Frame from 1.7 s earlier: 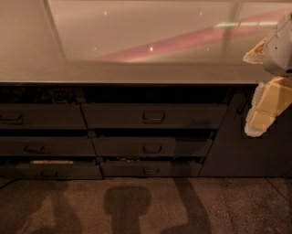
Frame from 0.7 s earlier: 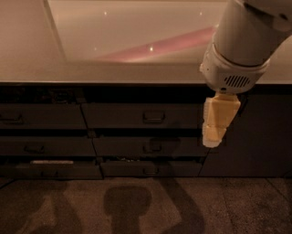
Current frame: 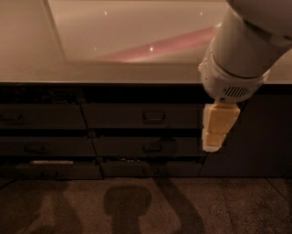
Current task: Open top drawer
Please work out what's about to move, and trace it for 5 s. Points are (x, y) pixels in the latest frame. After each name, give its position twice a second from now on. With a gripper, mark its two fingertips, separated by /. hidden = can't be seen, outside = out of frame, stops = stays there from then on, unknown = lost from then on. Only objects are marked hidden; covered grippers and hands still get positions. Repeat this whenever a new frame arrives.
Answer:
robot gripper with yellow fingers: (210, 150)/(200, 68) (212, 165)/(208, 72) (209, 184)/(207, 92) (203, 205)/(202, 121) (201, 218)/(204, 138) (200, 227)/(208, 149) (201, 232)/(209, 169) (206, 232)/(212, 186) (209, 232)/(213, 185) (209, 232)/(212, 181) (206, 226)/(210, 161)

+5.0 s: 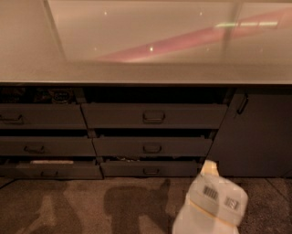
robot gripper with yellow fingers: (206, 226)/(210, 161) (194, 211)/(201, 148) (191, 198)/(209, 140) (194, 186)/(226, 136) (197, 181)/(235, 135) (199, 175)/(237, 130) (201, 162)/(229, 111) (204, 155)/(220, 97) (201, 154)/(213, 97) (195, 150)/(203, 95) (189, 147)/(193, 94)

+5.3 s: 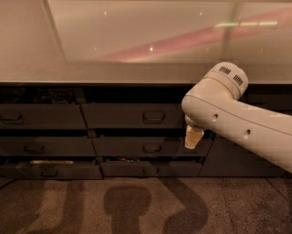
robot gripper with yellow fingers: (189, 147)/(193, 94) (188, 157)/(189, 103) (187, 159)/(187, 105) (186, 158)/(186, 105) (185, 149)/(183, 98) (182, 137)/(180, 91) (182, 138)/(182, 91) (184, 135)/(189, 92) (183, 134)/(188, 93) stops

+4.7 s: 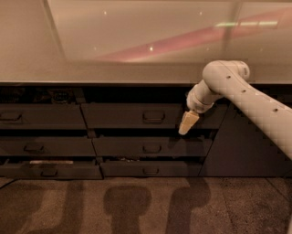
robot gripper with yellow fingers: (182, 133)/(188, 93) (182, 134)/(188, 94) (181, 131)/(187, 96) (181, 121)/(185, 101) (181, 115)/(184, 105) (182, 112)/(184, 106) (182, 112)/(184, 106) (182, 113)/(184, 107) (183, 113)/(185, 108) (184, 114)/(185, 111) (183, 126)/(184, 123)

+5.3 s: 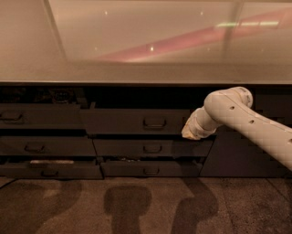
robot gripper with yellow fingers: (182, 135)/(183, 132) (183, 136)/(184, 129) (183, 136)/(185, 119) (185, 139)/(188, 109) (187, 142)/(191, 100) (188, 138)/(192, 93) (187, 138)/(191, 95) (184, 139)/(189, 98) (185, 139)/(190, 99) (185, 139)/(190, 99) (185, 136)/(189, 101)

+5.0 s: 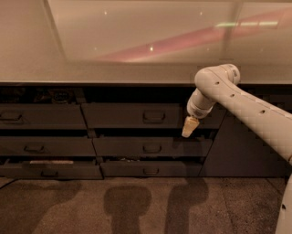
dark gray drawer: (154, 116) (154, 116) (154, 116) (154, 116) (154, 116) (154, 116) (154, 116) (154, 118) (154, 119) (154, 120) (155, 123)
robot gripper with yellow fingers: (185, 136)/(189, 101) (185, 125)/(188, 107) (186, 118)/(188, 112) (186, 118)/(188, 112) (187, 117)/(188, 112) (188, 115)/(190, 110) (188, 114)/(190, 109) (190, 114)/(192, 109) (191, 115)/(193, 110) (191, 117)/(193, 112) (194, 122)/(196, 113)

